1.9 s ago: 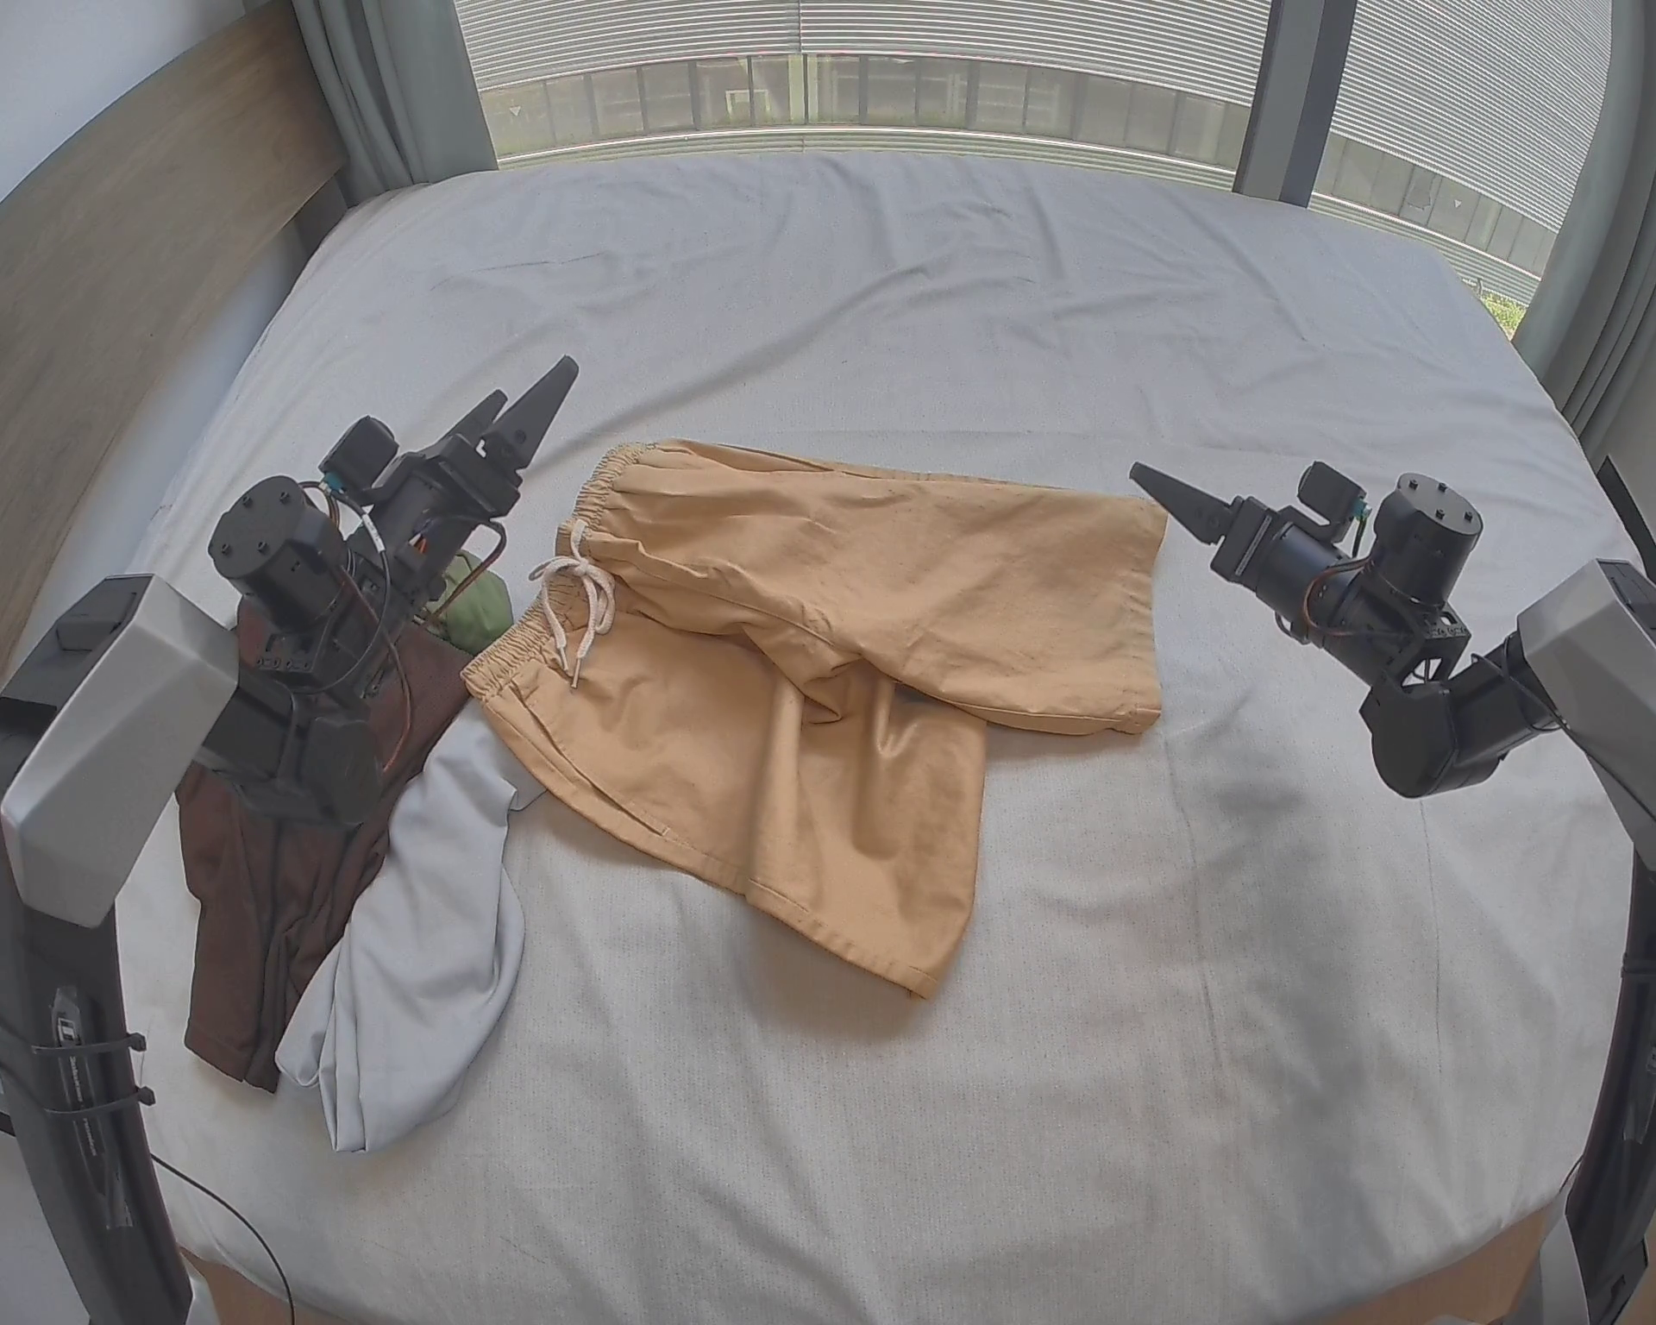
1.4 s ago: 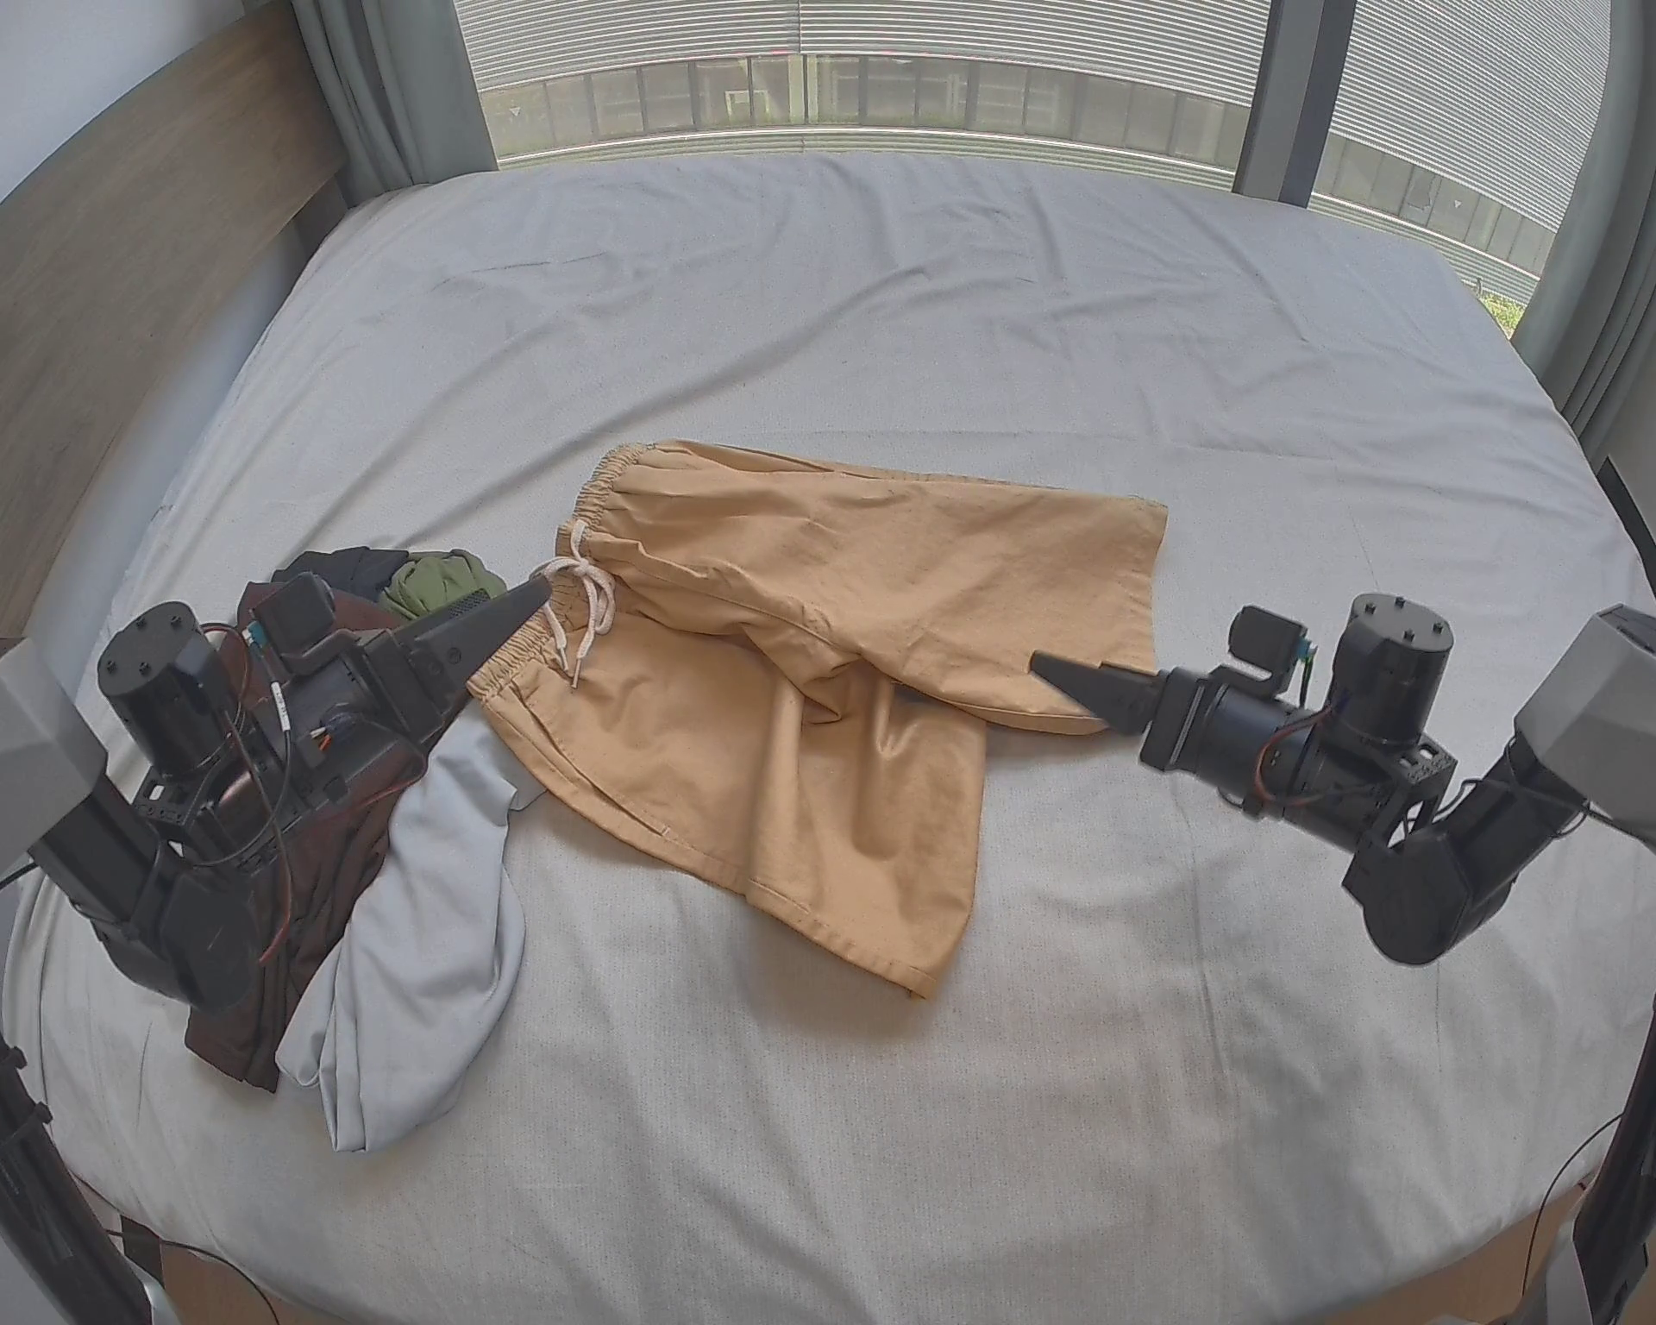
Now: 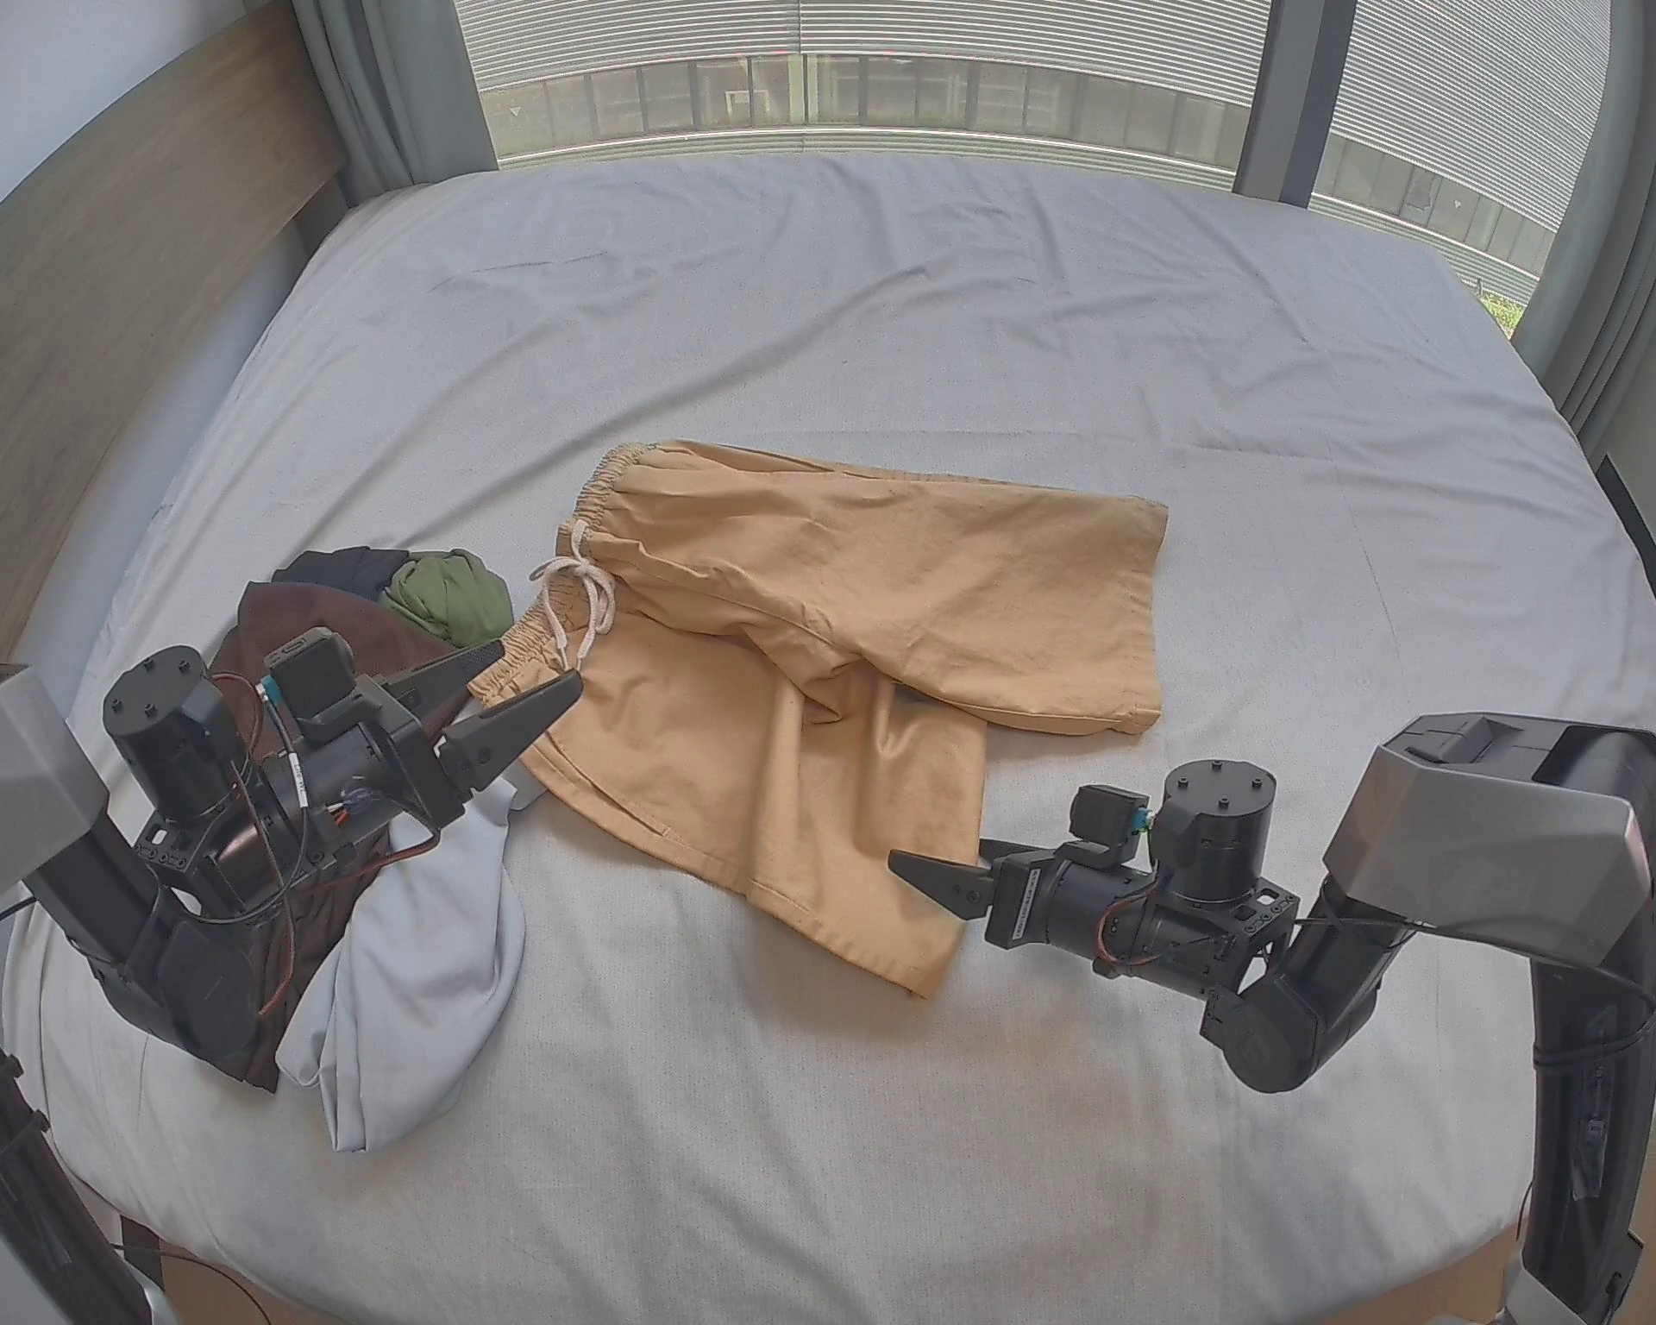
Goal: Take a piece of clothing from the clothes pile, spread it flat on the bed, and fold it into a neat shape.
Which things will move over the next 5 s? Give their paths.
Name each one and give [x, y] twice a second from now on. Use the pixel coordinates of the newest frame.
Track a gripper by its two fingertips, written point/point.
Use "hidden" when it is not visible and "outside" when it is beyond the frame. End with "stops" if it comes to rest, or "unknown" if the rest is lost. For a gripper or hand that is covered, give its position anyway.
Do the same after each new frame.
tan drawstring shorts: [828, 678] [831, 678] [844, 696] [851, 704] [837, 679] stops
robot's right gripper: [897, 849]/[984, 840] [943, 864]/[948, 863] [990, 910]/[995, 909] [996, 923]/[1000, 922] [877, 790]/[883, 789] [816, 749]/[822, 748] [721, 761]/[816, 747] [703, 772]/[808, 753] [867, 804]/[967, 788] [937, 833]/[1034, 823] [910, 822]/[1007, 813]

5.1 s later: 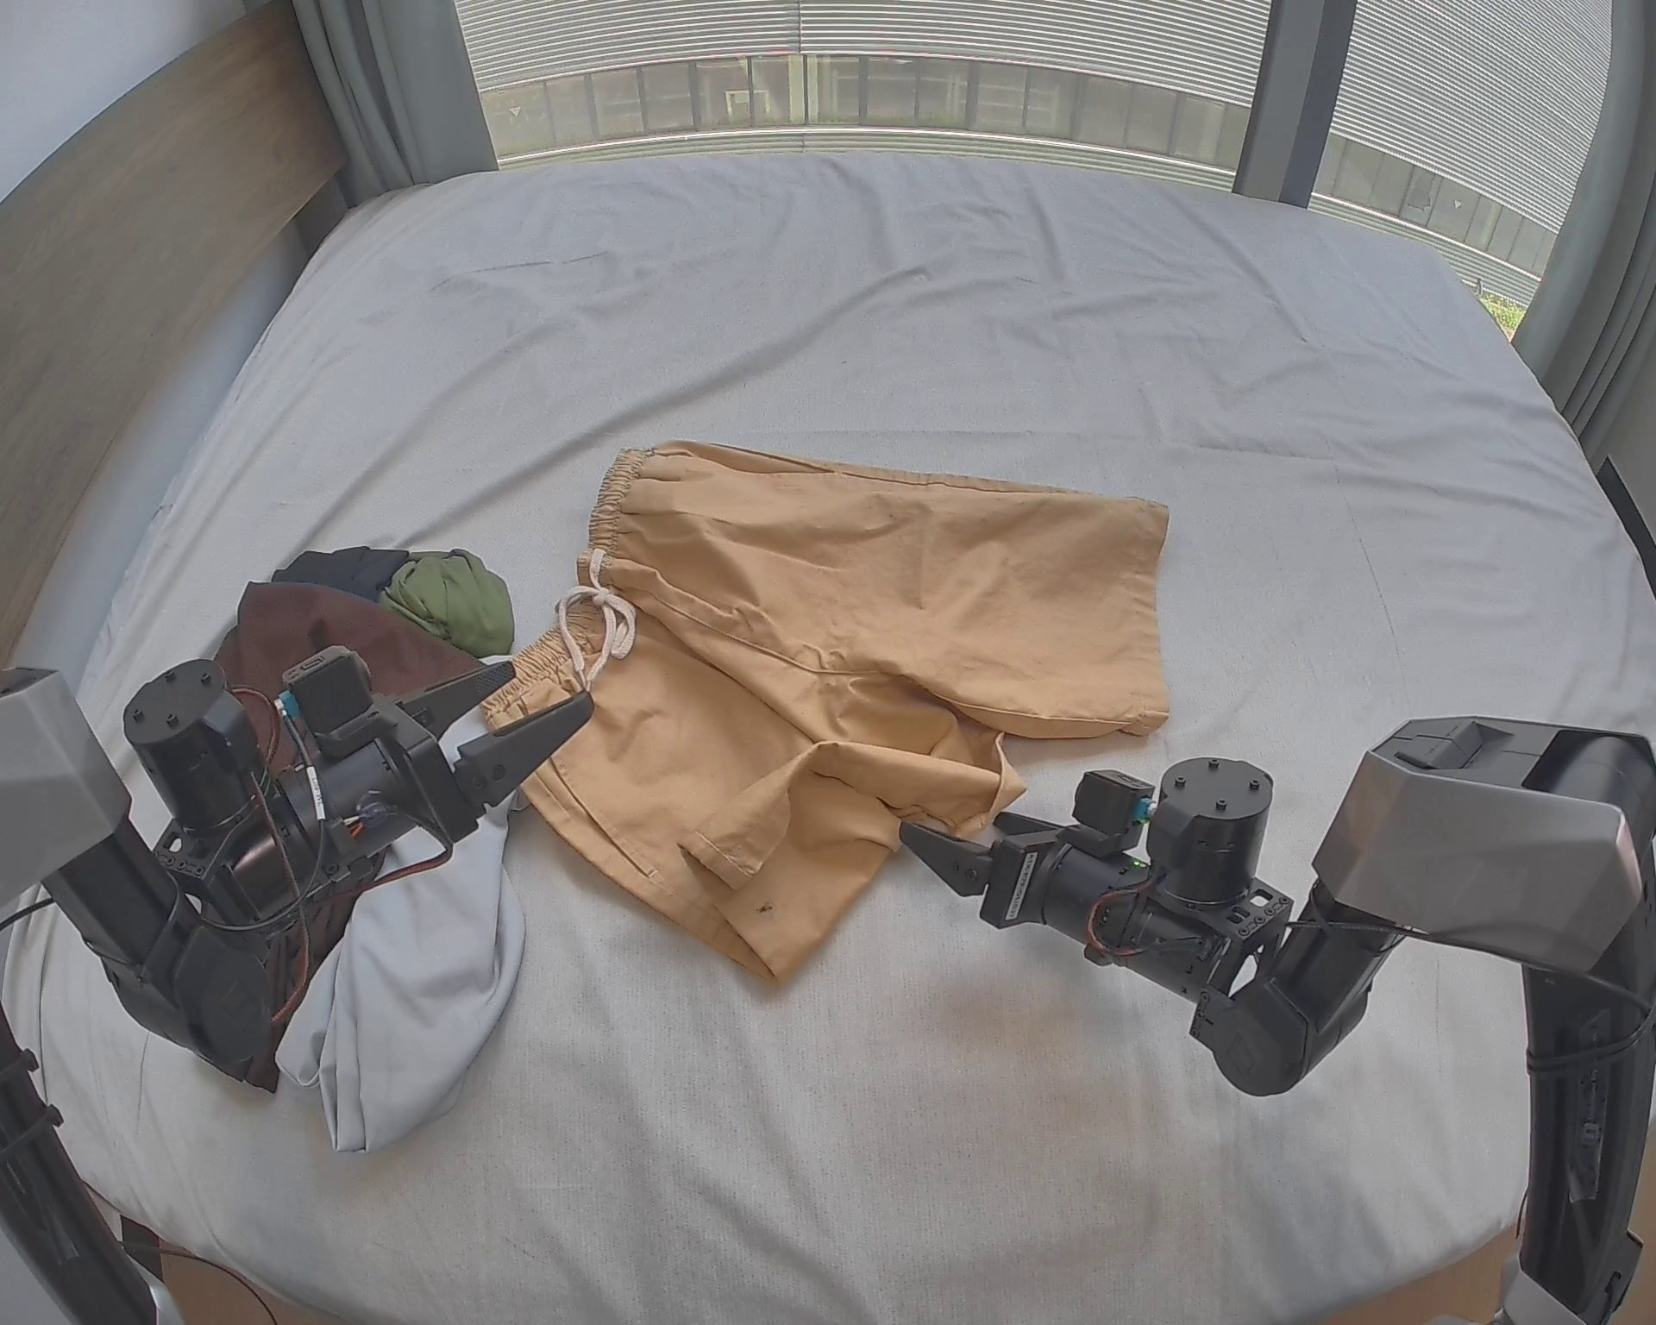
tan drawstring shorts: [831, 673] [841, 684] [851, 695] stops
robot's right gripper: [908, 818]/[1002, 811] [962, 822]/[969, 821] [1071, 832]/[1077, 832] [1166, 814]/[1172, 815] [1140, 756]/[1146, 757] [1118, 733]/[1124, 734] [1099, 742]/[1178, 744] [1116, 777]/[1195, 775] [1038, 834]/[1120, 824] [983, 798]/[1054, 810] [946, 827]/[1014, 841]

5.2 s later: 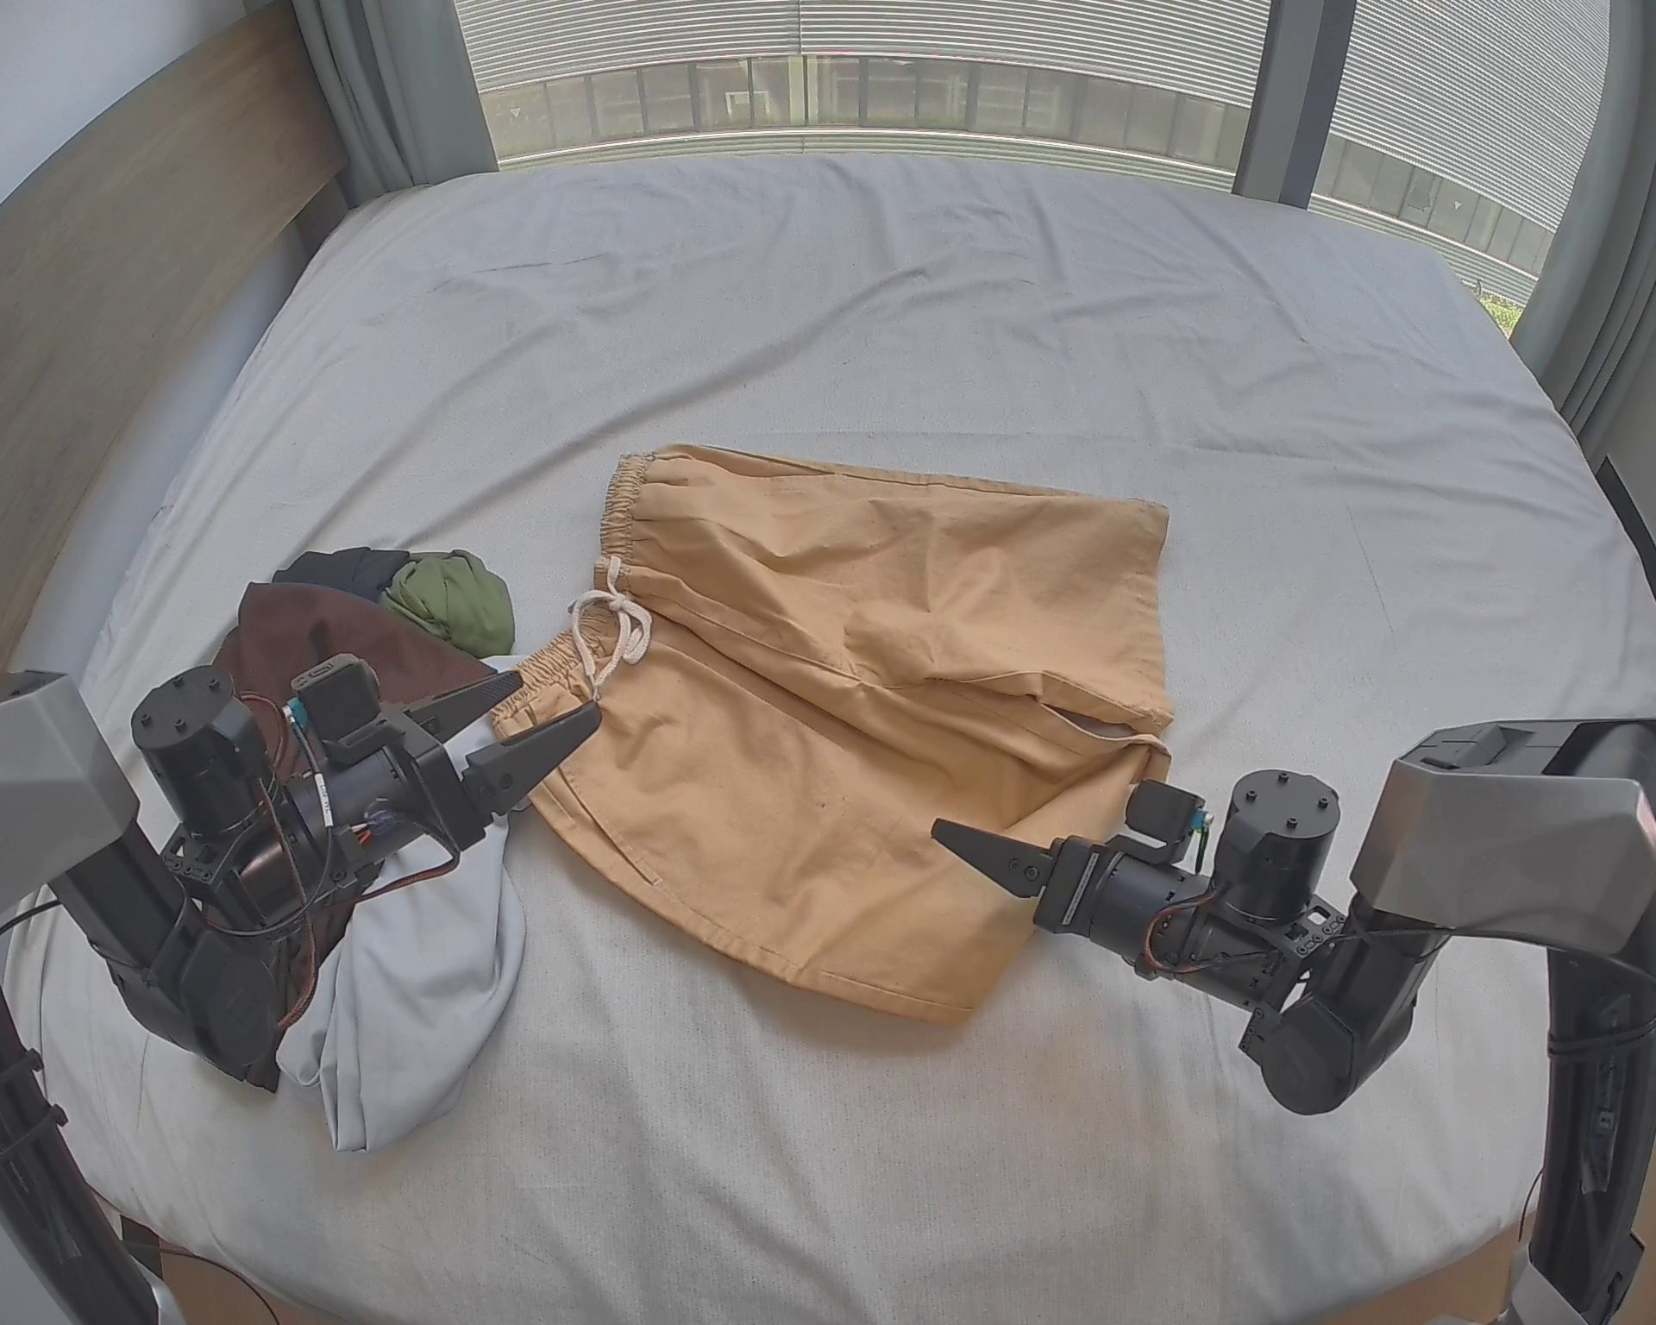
robot's right gripper: [941, 819]/[1009, 832] [986, 808]/[1045, 829] [1072, 821]/[1132, 833] [1012, 933]/[1090, 911] [941, 913]/[1020, 889] [962, 973]/[1003, 956] [966, 950]/[970, 948] [925, 822]/[929, 822] [871, 819]/[937, 820] [842, 857]/[923, 850] [855, 905]/[935, 889]

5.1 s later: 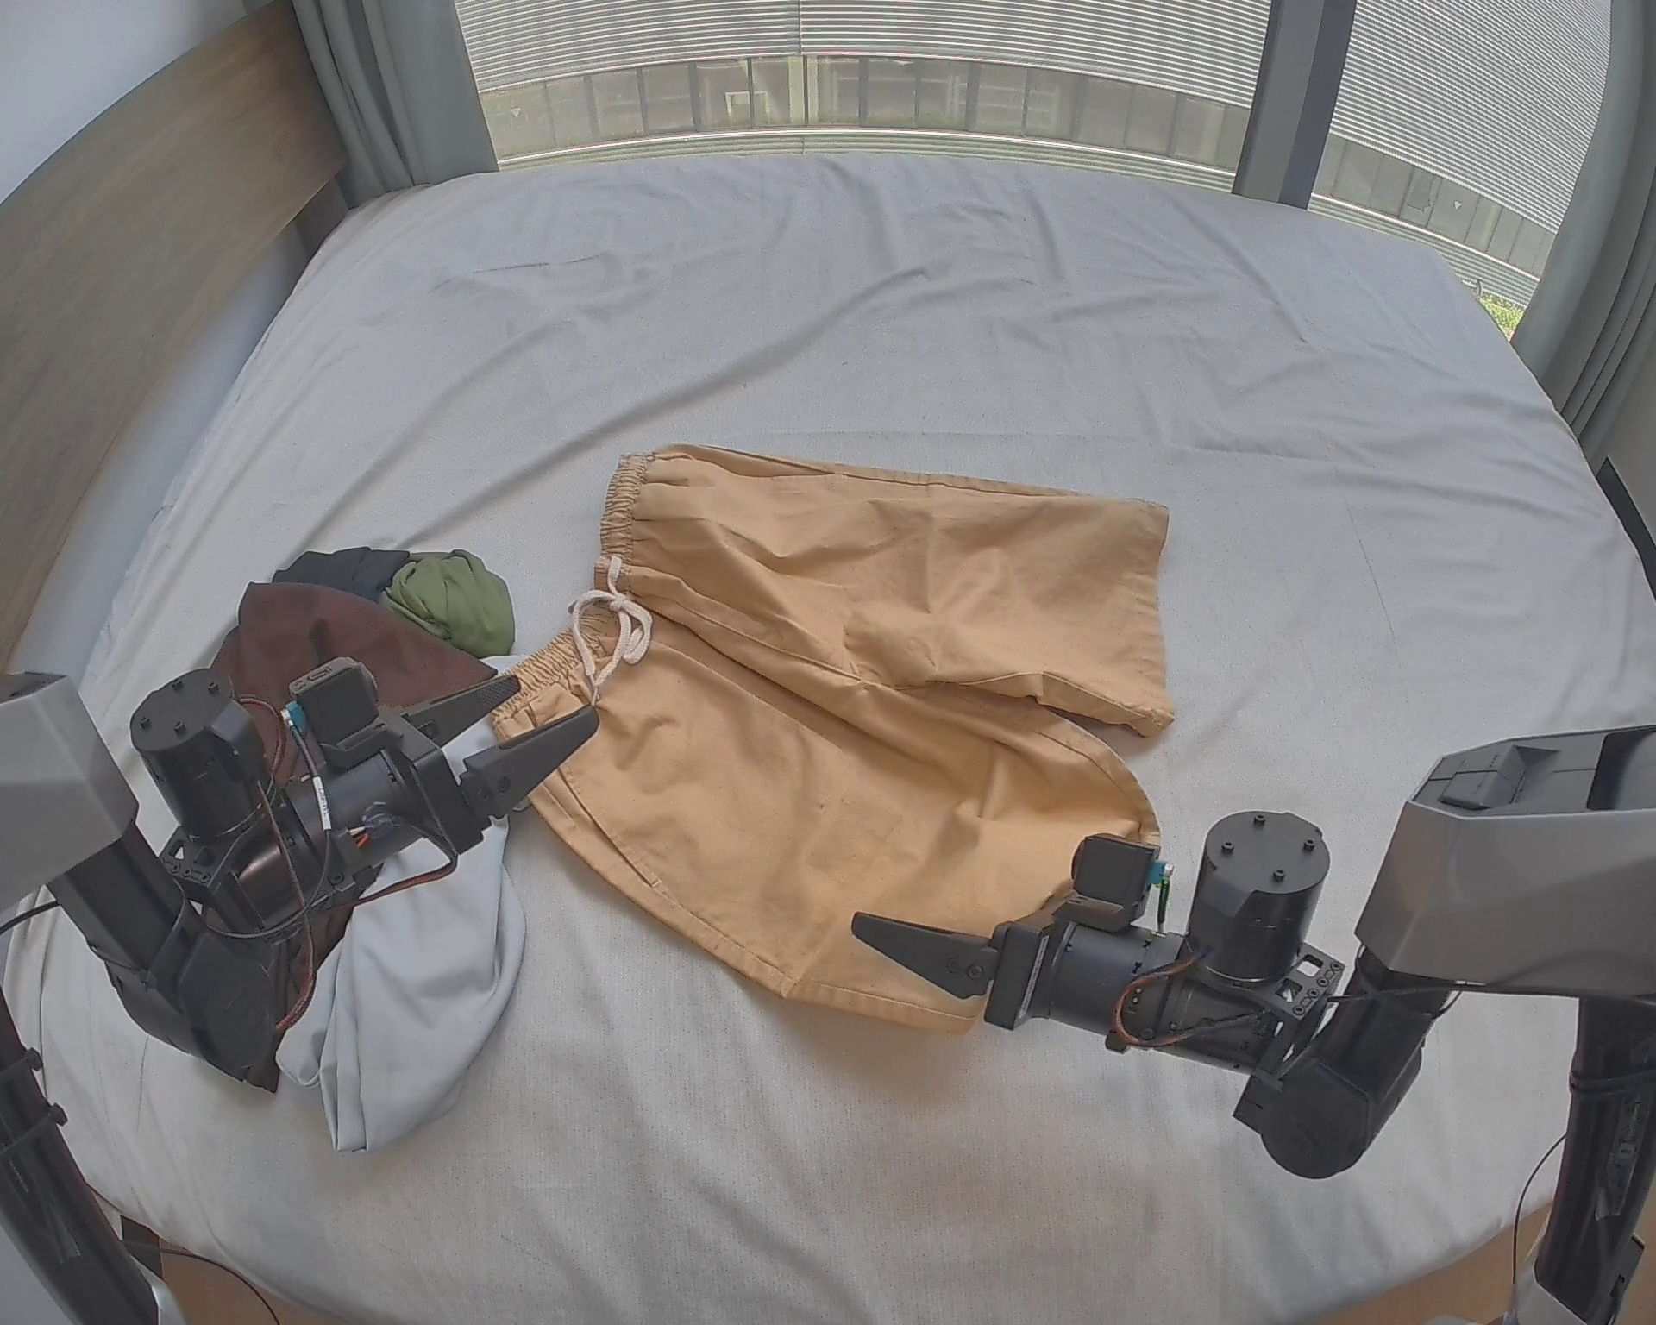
tan drawstring shorts: [859, 712] [851, 696] [845, 683] stops
robot's right gripper: [859, 912]/[938, 893] [880, 890]/[954, 872] [839, 774]/[915, 779] [799, 797]/[882, 805] [755, 800]/[842, 807] [795, 806]/[808, 807] [824, 823]/[828, 823] [770, 796]/[857, 803] [752, 772]/[839, 779] [802, 784]/[806, 785] [840, 819]/[845, 820]

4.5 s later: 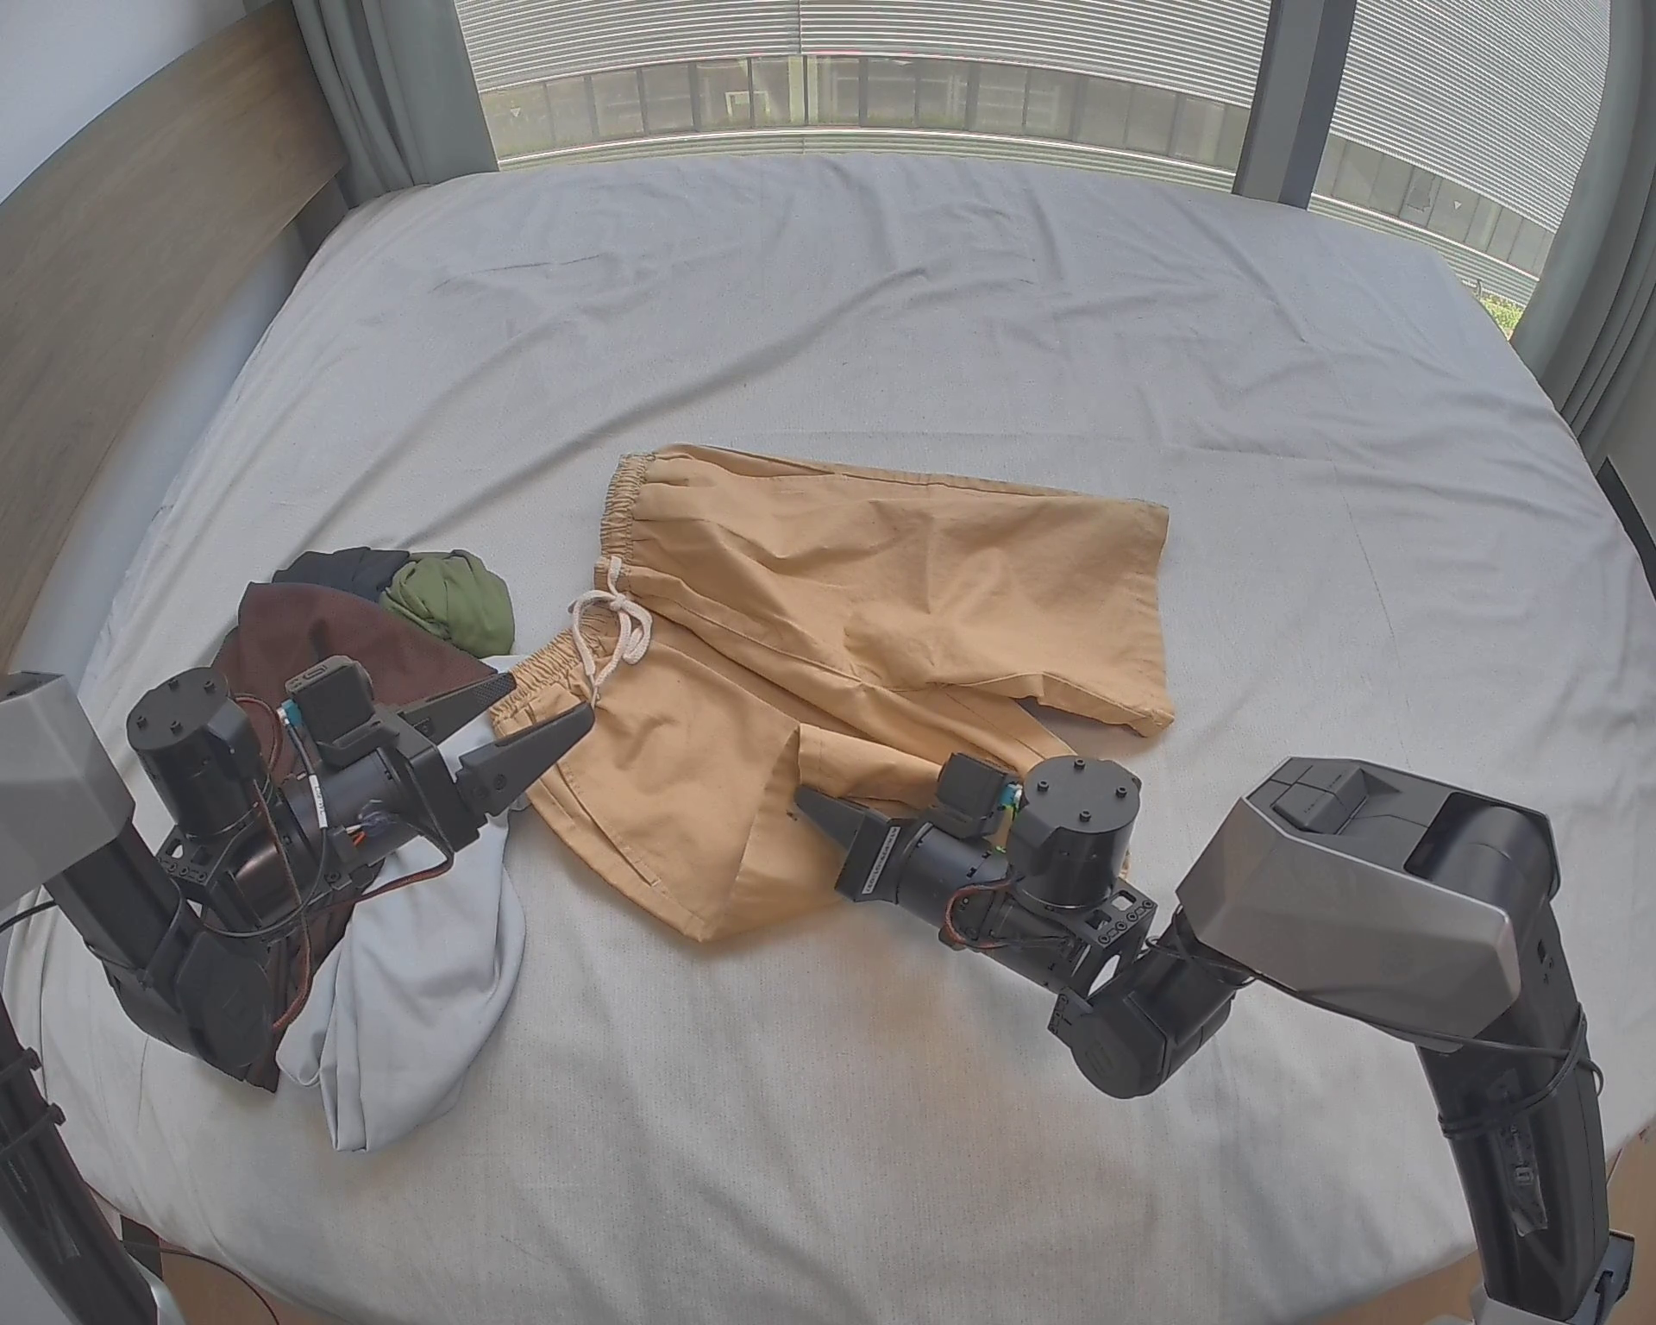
tan drawstring shorts: [844, 681] [846, 682] [850, 686] [859, 700] [868, 714] stops
robot's left gripper: [510, 679]/[584, 712] [509, 676]/[583, 709] [509, 673]/[583, 707] [510, 674]/[584, 708] [510, 676]/[584, 709] [509, 674]/[583, 708] [508, 671]/[583, 705] [508, 671]/[582, 705] [496, 670]/[569, 701] [465, 706]/[531, 715] [447, 710]/[512, 692]
robot's right gripper: [802, 784]/[806, 785] [840, 819]/[845, 820] [927, 883]/[932, 883] [1087, 942]/[1091, 942] [1140, 1009]/[1145, 1008] [1132, 949]/[1169, 949] [1085, 821]/[1159, 859] [1100, 763]/[1160, 824] [1153, 683]/[1204, 755] [1138, 722]/[1194, 793] [1092, 733]/[1153, 799]

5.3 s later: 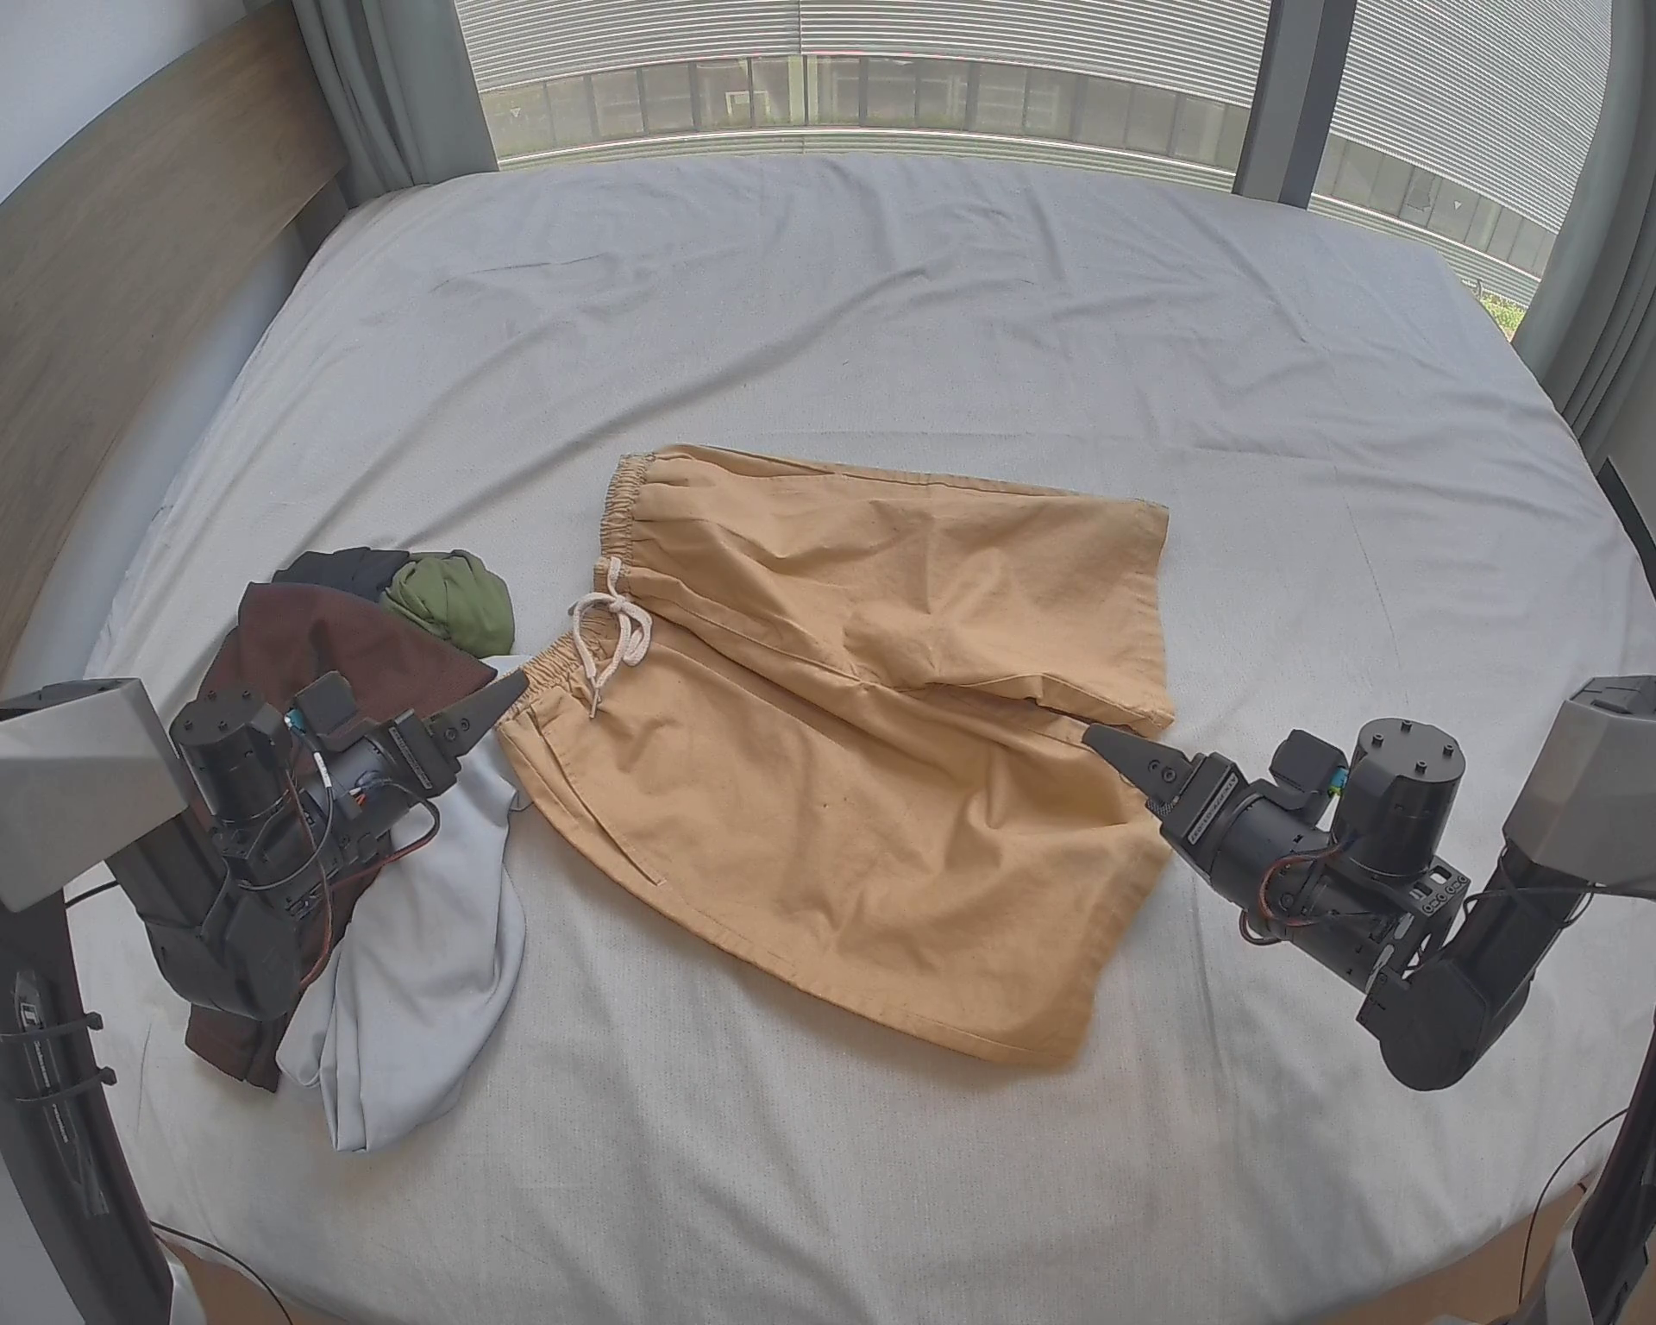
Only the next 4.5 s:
tan drawstring shorts: [875, 722] [875, 722] [875, 722] [875, 722] [875, 722] [874, 722] [873, 733] [870, 759] [864, 771] [864, 771]
robot's left gripper: [461, 707]/[521, 680] [484, 702]/[546, 672] [524, 693]/[543, 684] [527, 685]/[532, 683] [523, 672]/[528, 669] [520, 669]/[525, 666] [517, 712]/[523, 709] [500, 819]/[506, 817] [498, 853]/[503, 852] [497, 848]/[503, 846]
robot's right gripper: [1095, 727]/[1155, 792] [1102, 725]/[1161, 790] [1108, 721]/[1165, 783] [1044, 903]/[1121, 926] [990, 1031]/[1077, 1038] [1001, 1056]/[1052, 1059] [1053, 1046]/[1058, 1046] [1141, 1061]/[1146, 1061] [1141, 1069]/[1151, 1069] [1039, 1035]/[1122, 1046]

